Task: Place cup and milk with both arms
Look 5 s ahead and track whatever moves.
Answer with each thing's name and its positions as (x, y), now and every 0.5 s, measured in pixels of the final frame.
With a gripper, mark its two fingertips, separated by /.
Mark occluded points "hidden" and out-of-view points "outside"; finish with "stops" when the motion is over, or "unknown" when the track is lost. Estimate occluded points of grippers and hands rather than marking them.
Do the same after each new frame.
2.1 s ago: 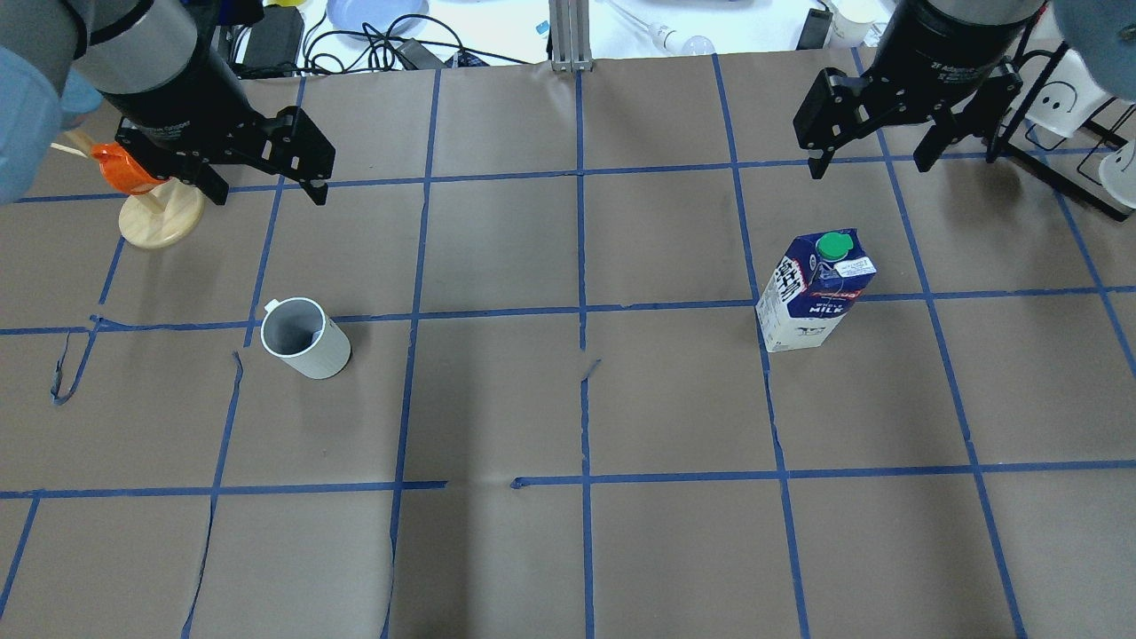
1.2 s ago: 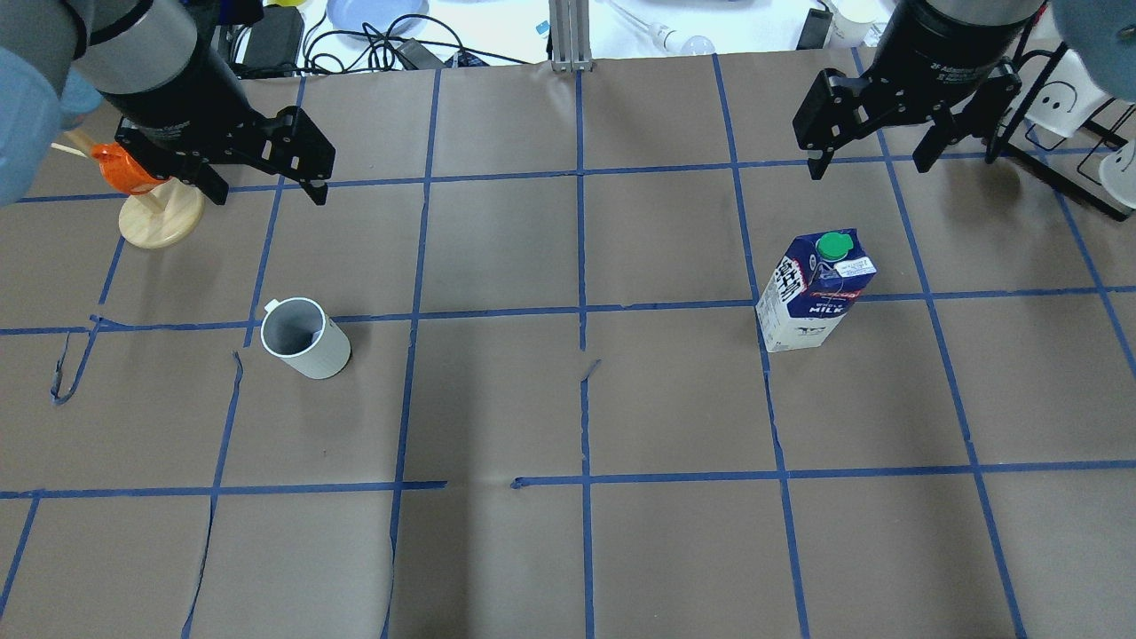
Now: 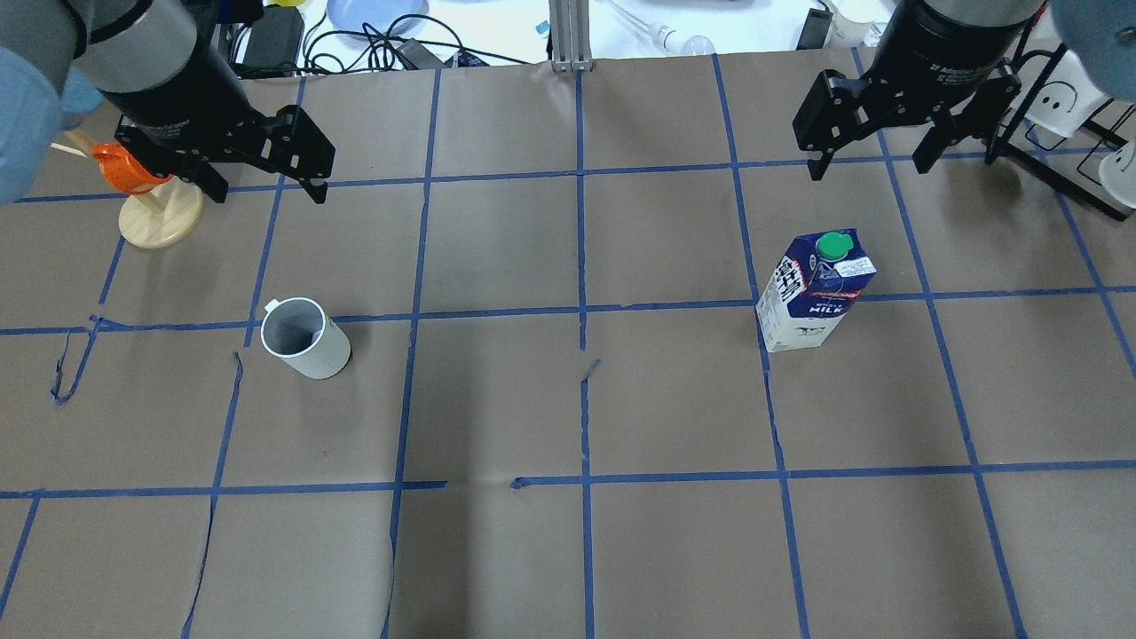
white mug: (305, 337) (305, 337) (305, 337) (305, 337) (305, 337) (307, 336) (327, 323) (421, 276) (506, 268) (551, 282) (557, 284)
robot's left gripper: (228, 196)/(319, 195) (201, 206)/(292, 201) (158, 279)/(239, 265) (200, 318)/(270, 303) (226, 341)/(292, 326) (253, 349)/(295, 340) (285, 335)/(288, 334) (381, 285)/(384, 284) (483, 276)/(486, 275) (530, 289)/(533, 288) (529, 300)/(551, 290)

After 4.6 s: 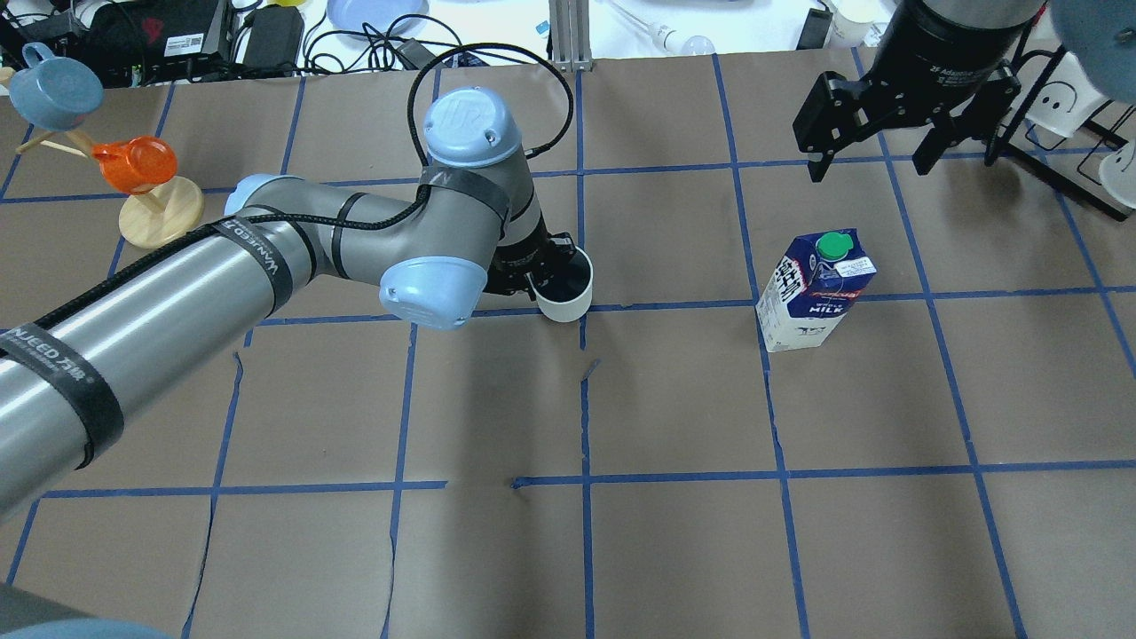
blue and white milk carton: (813, 289) (813, 289) (813, 289) (813, 289) (815, 288) (818, 287) (811, 281) (758, 254) (705, 227) (649, 255) (632, 268)
robot's left gripper: (532, 292)/(535, 290) (525, 299)/(555, 286) (446, 248)/(505, 227) (291, 197)/(369, 185) (236, 180)/(323, 168) (248, 175)/(337, 165) (254, 173)/(343, 164) stops
robot's right gripper: (814, 173)/(910, 167) (814, 173)/(910, 166) (814, 174)/(910, 167) (800, 206)/(885, 199) (791, 249)/(865, 241) (798, 272)/(860, 265) (807, 260)/(845, 256) (772, 208)/(810, 207) (696, 202)/(734, 203) (630, 235)/(668, 237) (617, 251)/(656, 252)

